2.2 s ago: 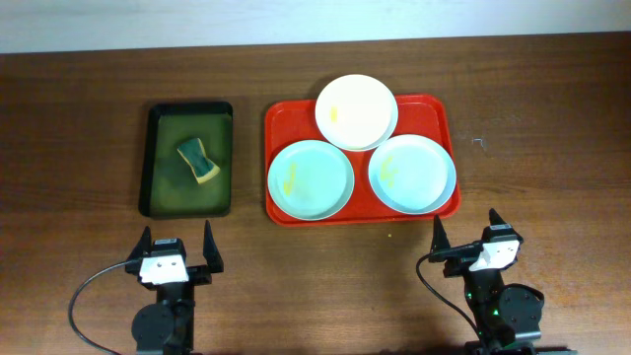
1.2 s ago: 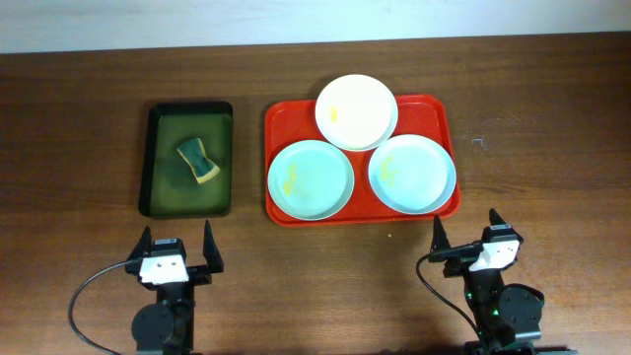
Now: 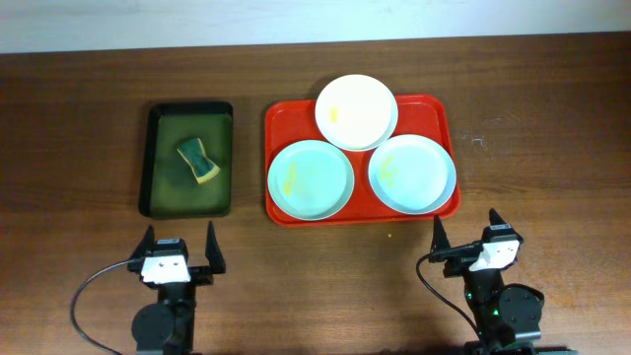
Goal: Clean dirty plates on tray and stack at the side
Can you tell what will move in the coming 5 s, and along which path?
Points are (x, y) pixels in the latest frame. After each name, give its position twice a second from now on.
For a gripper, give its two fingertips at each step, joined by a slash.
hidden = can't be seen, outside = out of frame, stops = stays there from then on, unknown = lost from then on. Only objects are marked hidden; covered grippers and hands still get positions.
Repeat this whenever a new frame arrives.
green and yellow sponge: (198, 161) (198, 161) (198, 161) (198, 161) (197, 164) (196, 167) (193, 170) (188, 174) (180, 164) (188, 169) (173, 138)
robot's left gripper: (151, 228)/(206, 222) (273, 292)/(294, 348) (237, 193)/(278, 249) (144, 138)/(193, 120) (178, 155)/(207, 137) (174, 176)/(211, 155) (188, 184)/(213, 169) (180, 164)/(194, 156) (178, 166)/(178, 166) (165, 173)/(202, 161) (180, 158)/(180, 158)

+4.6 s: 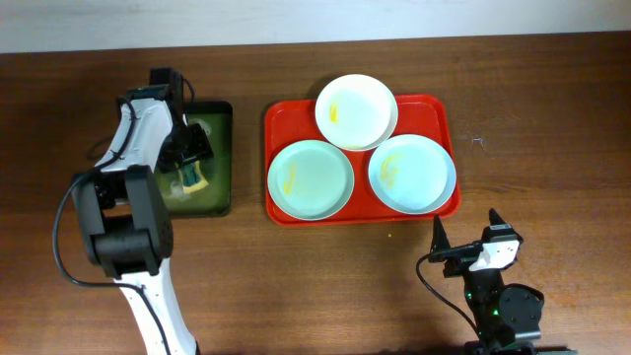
green and yellow sponge: (190, 173) (169, 129) (246, 148) (301, 176) (311, 189) (310, 190) (310, 190) (310, 190) (298, 191) (293, 185) (295, 174)
robot's left gripper: (179, 169)/(206, 159) (169, 126)/(169, 126) (172, 110)/(172, 110) (318, 180)/(318, 180) (311, 179)/(312, 179) (310, 179)/(312, 179) (309, 181)/(311, 180) (310, 181)/(310, 181) (308, 182)/(312, 181) (299, 157)/(299, 157) (276, 171)/(276, 171)
robot's right gripper: (438, 213)/(490, 209) (438, 213)/(490, 209) (438, 213)/(490, 209) (438, 213)/(490, 209) (417, 219)/(464, 199) (409, 176)/(449, 165) (338, 172)/(363, 168) (349, 177)/(357, 176) stops

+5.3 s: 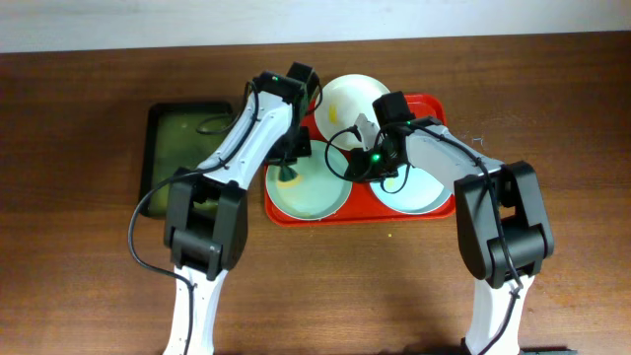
green and yellow sponge: (287, 172) (267, 185) (183, 172) (182, 172) (182, 171) (183, 172) (183, 173) (188, 168) (195, 163) (198, 169) (228, 170)
pale green plate: (309, 179) (312, 176) (327, 148) (357, 142) (475, 135) (502, 131) stops
white plate: (356, 112) (356, 112) (356, 112) (356, 112) (356, 112) (356, 112) (347, 122) (326, 145) (317, 157) (317, 168) (316, 173)
robot's left gripper: (284, 163)/(284, 163) (261, 172)/(261, 172) (174, 161)/(174, 161) (174, 162)/(174, 162) (174, 162)/(174, 162) (175, 161)/(175, 161) (175, 162)/(175, 162) (175, 162)/(175, 162) (188, 145)/(188, 145) (180, 174)/(207, 158) (191, 166)/(191, 166)
robot's right gripper: (349, 179)/(354, 178) (352, 181)/(353, 181) (365, 117)/(365, 117) (386, 119)/(386, 119) (552, 144)/(553, 144) (451, 72)/(479, 81) (382, 108)/(391, 106) (339, 136)/(356, 128) (356, 152)/(356, 152) (339, 169)/(339, 169) (365, 171)/(365, 171)

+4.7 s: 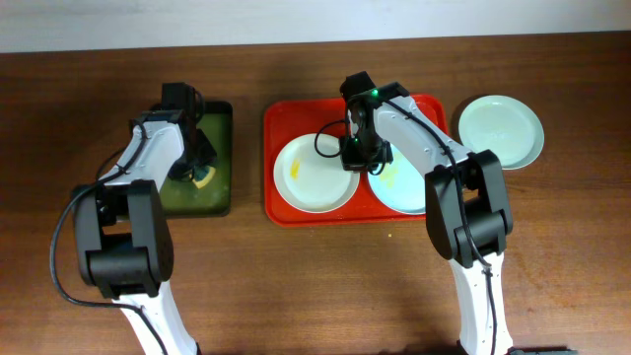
green and yellow sponge: (199, 172) (253, 169) (273, 164) (297, 169) (242, 159) (186, 169) (178, 169) (181, 169) (181, 169) (184, 165) (205, 149)
white plate: (317, 173) (315, 173) (311, 173) (307, 174) (309, 179) (342, 110) (492, 108) (506, 126) (501, 130) stops
light blue plate: (412, 175) (411, 175) (410, 175) (408, 175) (405, 175) (405, 175) (405, 175) (405, 175) (396, 176) (376, 176) (331, 171)
robot's left gripper: (186, 170)/(199, 163) (236, 148)/(236, 148) (302, 165)/(302, 165) (297, 159)/(297, 159) (244, 155)/(244, 155) (167, 163)/(167, 163) (171, 161)/(171, 161) (174, 159)/(174, 159) (175, 159)/(175, 159) (175, 158)/(175, 158) (195, 151)/(195, 151)
robot's right gripper: (360, 170)/(360, 170) (365, 170)/(365, 169) (350, 168)/(351, 168) (347, 169)/(347, 169) (349, 172)/(349, 172) (350, 80)/(350, 79) (517, 114)/(517, 114) (532, 122)/(555, 134) (434, 174)/(452, 171) (419, 173)/(431, 172) (375, 171)/(376, 171)

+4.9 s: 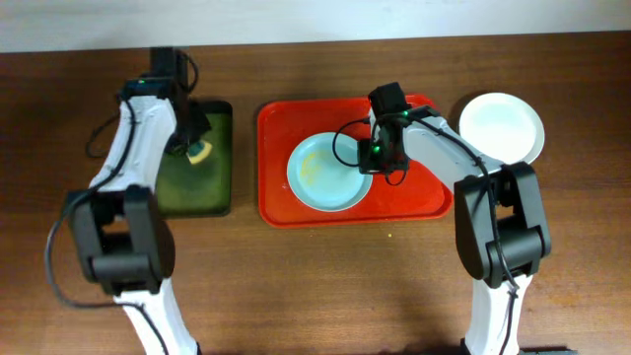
green and yellow sponge: (195, 149) (245, 147) (301, 164) (322, 168) (298, 158) (229, 166) (192, 171) stops
light blue plate: (330, 172) (332, 171) (331, 172) (326, 173) (322, 174) (322, 175) (339, 150) (380, 125) (430, 111) (484, 106) (508, 122)
robot's left gripper: (188, 137)/(188, 137) (193, 130)/(193, 130) (318, 161)/(318, 161) (287, 159)/(287, 159) (296, 153)/(296, 153) (205, 130)/(205, 130) (155, 160)/(196, 140) (146, 151)/(191, 127) stops
robot's right gripper: (371, 169)/(372, 169) (375, 171)/(379, 170) (370, 171)/(371, 171) (364, 172)/(364, 172) (365, 171)/(365, 171) (365, 172)/(365, 172) (371, 180)/(371, 180) (406, 71)/(406, 70) (399, 76)/(399, 75) (552, 117)/(552, 117) (521, 125)/(556, 146)

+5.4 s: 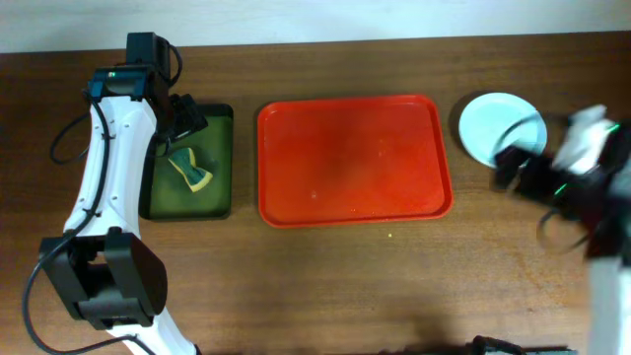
robot's left gripper: (146, 151)/(191, 127) (146, 151)/(191, 127) (146, 151)/(191, 128) (146, 151)/(191, 127) (146, 151)/(191, 127) (146, 151)/(191, 127) (145, 159)/(191, 136) (147, 215)/(193, 188) (143, 231)/(195, 221) (159, 225)/(213, 224) (151, 229)/(204, 222)
robot's right gripper: (497, 156)/(550, 174) (419, 257)/(466, 251) (405, 239)/(448, 218) (424, 218)/(473, 208) (443, 212)/(495, 209) stops

